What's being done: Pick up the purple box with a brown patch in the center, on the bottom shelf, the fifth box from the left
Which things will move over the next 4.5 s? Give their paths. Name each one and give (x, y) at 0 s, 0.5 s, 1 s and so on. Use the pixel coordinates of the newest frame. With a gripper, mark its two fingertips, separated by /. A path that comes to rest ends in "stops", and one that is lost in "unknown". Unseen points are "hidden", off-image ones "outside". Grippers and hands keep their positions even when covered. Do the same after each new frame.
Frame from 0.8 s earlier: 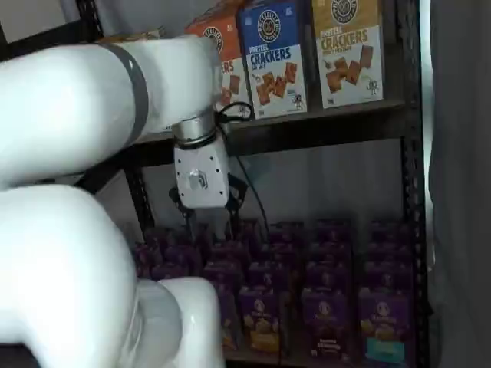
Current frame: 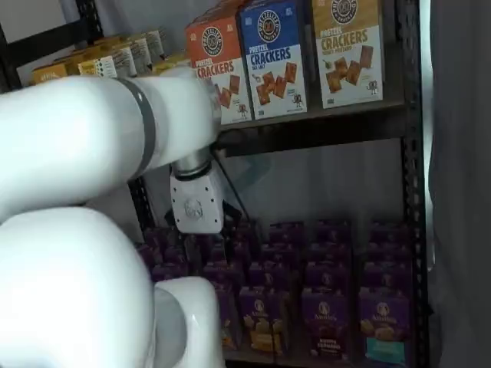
gripper: (193, 254)/(230, 255) (201, 273)/(235, 272) (212, 287)/(244, 284) (222, 290)/(253, 289) (236, 293)/(267, 291) (251, 285)/(281, 282) (264, 283)/(293, 281) (276, 283)/(305, 281) (288, 279)/(317, 277) (296, 276)/(324, 274)

